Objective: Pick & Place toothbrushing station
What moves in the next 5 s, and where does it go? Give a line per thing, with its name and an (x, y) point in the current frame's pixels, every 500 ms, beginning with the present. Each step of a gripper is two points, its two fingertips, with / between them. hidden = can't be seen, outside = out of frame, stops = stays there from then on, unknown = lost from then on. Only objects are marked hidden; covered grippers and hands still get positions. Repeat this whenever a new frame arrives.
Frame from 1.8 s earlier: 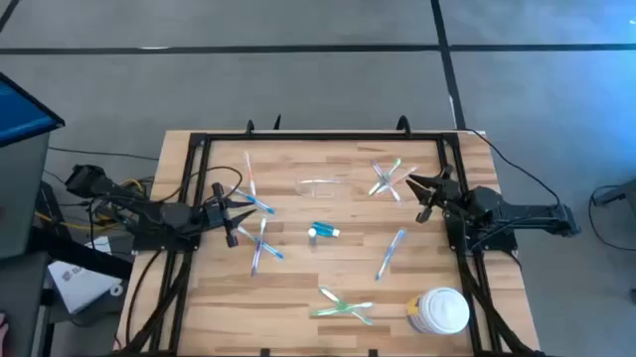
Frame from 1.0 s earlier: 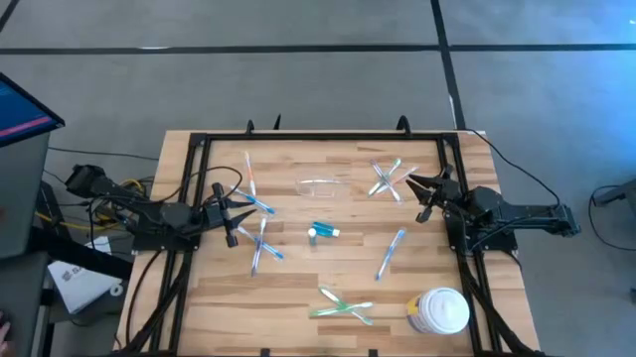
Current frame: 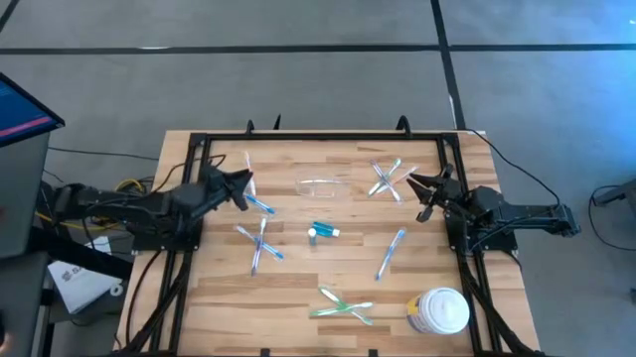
robot's left gripper: (249, 169)/(252, 172) (244, 163)/(247, 164) (254, 163)/(257, 163) (247, 173)/(248, 173) (248, 181)/(252, 181) (246, 184)/(252, 184) (245, 182)/(252, 181) (248, 185)/(255, 185) stops

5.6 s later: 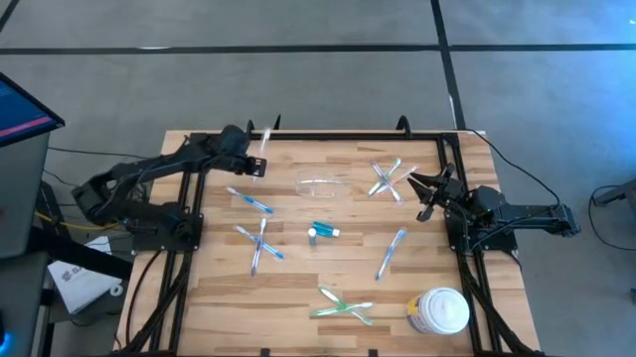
orange and white toothbrush: (261, 154) (282, 152) (303, 165) (321, 177) (321, 177) (323, 185) stops
robot's left gripper: (259, 167)/(259, 168) (280, 164)/(280, 164) (298, 178)/(298, 179) (315, 189)/(315, 189) (316, 190)/(316, 190) (317, 198)/(317, 199) stops
robot's right gripper: (408, 178)/(410, 174) (409, 177)/(411, 173) (412, 184)/(412, 180) (394, 189)/(394, 184) (360, 183)/(361, 178) (337, 182)/(338, 177) (329, 189)/(329, 183) (329, 192)/(329, 180) (329, 191)/(329, 180) (315, 189)/(316, 178) (318, 187)/(319, 178)

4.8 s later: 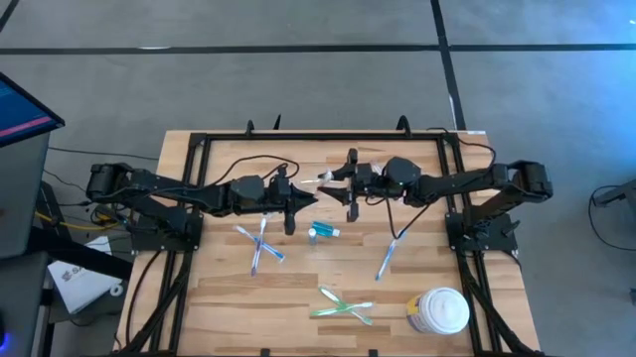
orange and white toothbrush: (322, 186) (322, 186) (322, 189) (322, 189) (328, 183) (334, 175) (342, 166) stops
robot's right gripper: (318, 187)/(318, 177) (318, 187)/(319, 180) (318, 186)/(318, 184) (318, 185)/(318, 184) (322, 179)/(322, 178) (331, 165)/(331, 164) (339, 157)/(339, 157) (342, 154)/(342, 153) (339, 156)/(339, 155) stops

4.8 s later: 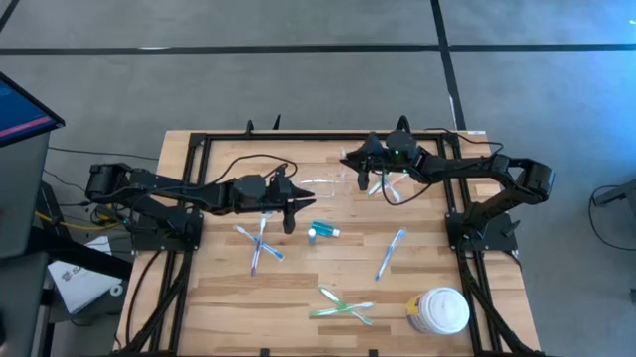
robot's right gripper: (340, 160)/(341, 156) (342, 163)/(343, 159) (344, 161)/(348, 153) (352, 163)/(355, 156) (369, 173)/(373, 168) (378, 176)/(382, 172) stops

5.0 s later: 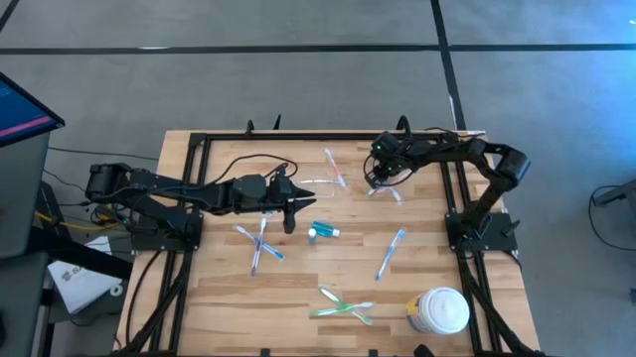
purple and white toothbrush: (387, 181) (389, 179) (384, 180) (376, 174) (365, 165) (354, 157) (347, 162) (341, 167) (334, 173) stops
robot's left gripper: (315, 195)/(316, 200) (315, 195)/(316, 200) (315, 195)/(316, 200) (315, 195)/(316, 200) (315, 195)/(316, 200) (315, 195)/(316, 200) (315, 195)/(316, 200) (317, 205)/(318, 211) (312, 210)/(312, 215) (313, 206)/(314, 210) (329, 195)/(328, 197)
robot's right gripper: (375, 173)/(379, 170) (376, 170)/(376, 170) (370, 169)/(370, 169) (362, 162)/(362, 162) (353, 151)/(353, 151) (345, 149)/(345, 149) (335, 161)/(335, 161) (331, 168)/(331, 168) (328, 166)/(328, 166) stops

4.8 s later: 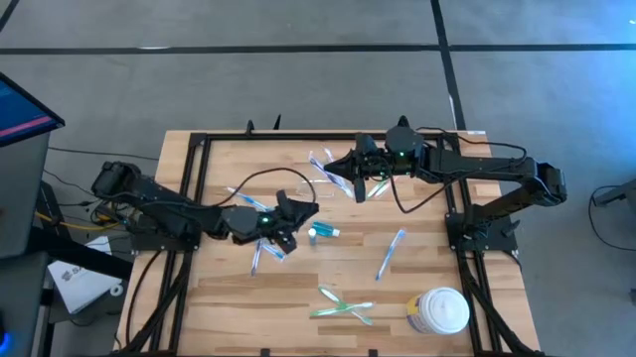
purple and white toothbrush: (332, 177) (331, 177) (331, 177) (330, 178) (328, 182) (326, 185) (324, 187) (322, 188) (320, 188) stops
robot's left gripper: (320, 205)/(320, 208) (336, 195)/(335, 196) (334, 195)/(332, 196) (334, 194)/(333, 195) (334, 196)/(333, 197) (333, 196)/(331, 196) (333, 198)/(331, 199) (336, 194)/(334, 195) (335, 189)/(334, 189) (331, 186)/(331, 186) (327, 189)/(326, 189)
robot's right gripper: (325, 168)/(325, 168) (325, 170)/(325, 170) (325, 168)/(325, 168) (324, 170)/(324, 170) (315, 177)/(315, 177) (315, 179)/(315, 179) (315, 182)/(315, 182) (315, 184)/(315, 184) (314, 185)/(314, 185) (314, 186)/(314, 186) (316, 175)/(316, 175)

